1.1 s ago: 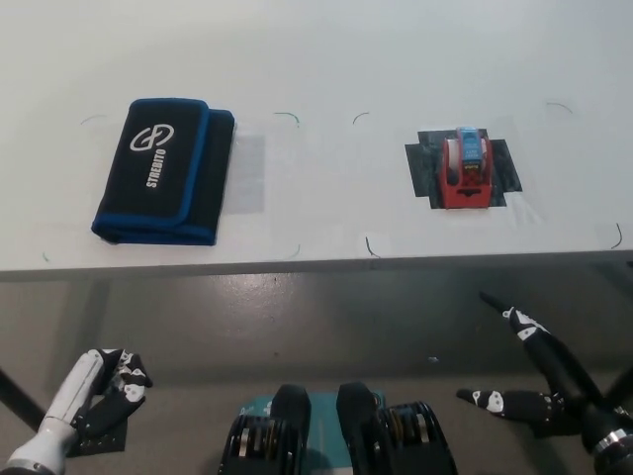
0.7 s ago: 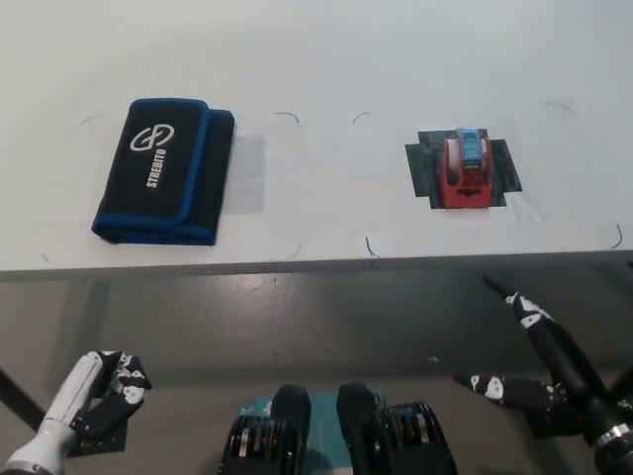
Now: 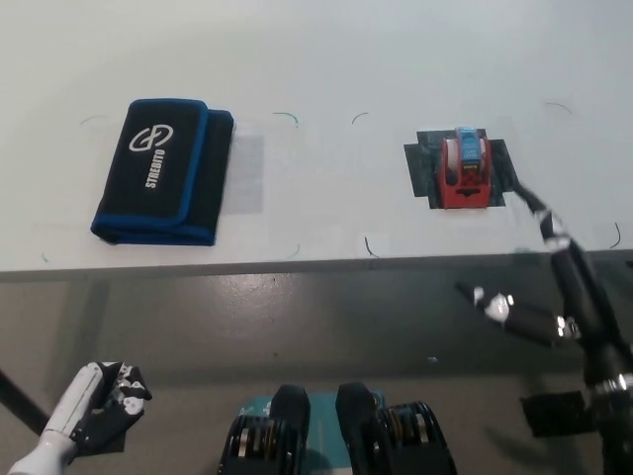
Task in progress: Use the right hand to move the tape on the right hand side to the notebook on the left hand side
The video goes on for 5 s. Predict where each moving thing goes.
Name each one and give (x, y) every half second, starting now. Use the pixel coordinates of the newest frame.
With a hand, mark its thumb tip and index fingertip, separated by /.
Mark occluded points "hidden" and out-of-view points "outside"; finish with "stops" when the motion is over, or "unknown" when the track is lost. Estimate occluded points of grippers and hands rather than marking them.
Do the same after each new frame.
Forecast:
red tape dispenser: (465, 169) (465, 169) (465, 169) (465, 169) (465, 169) (465, 170) (448, 169) (409, 176) (391, 178) (347, 187) (306, 196)
left robot hand: (120, 384)/(122, 363) (119, 387)/(120, 366) (120, 387)/(120, 367) (117, 384)/(117, 364) (114, 380)/(115, 360) (117, 373)/(115, 352) (114, 368)/(113, 348) (115, 364)/(114, 343) (116, 360)/(116, 339) (121, 351)/(119, 330) (127, 343)/(125, 322)
right robot hand: (456, 285)/(509, 179) (433, 173)/(495, 71) (423, 112)/(475, 29) (430, 109)/(475, 34) (449, 169)/(482, 104) (458, 190)/(483, 130) (431, 187)/(458, 130) (368, 181)/(407, 128) (351, 180)/(387, 130) (334, 177)/(343, 139) (287, 188)/(299, 149)

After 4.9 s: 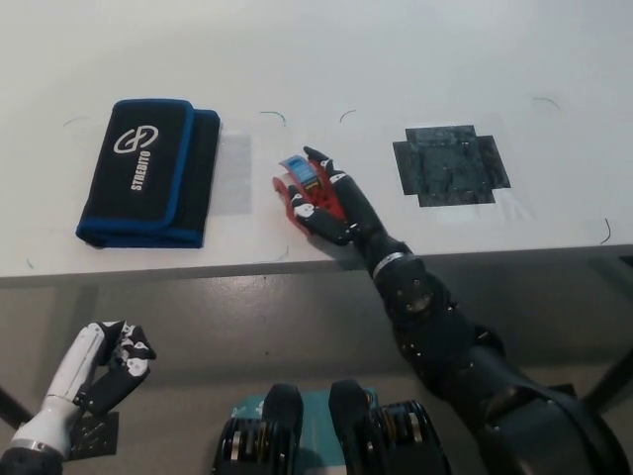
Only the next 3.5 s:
red tape dispenser: (310, 195) (281, 205) (273, 208) (275, 204) stops
right robot hand: (291, 186)/(304, 147) (259, 198)/(272, 157) (252, 201)/(264, 160) (247, 212)/(272, 150) (300, 226)/(335, 148) (399, 258)/(441, 173) (462, 309)/(500, 235) (470, 317)/(495, 249)

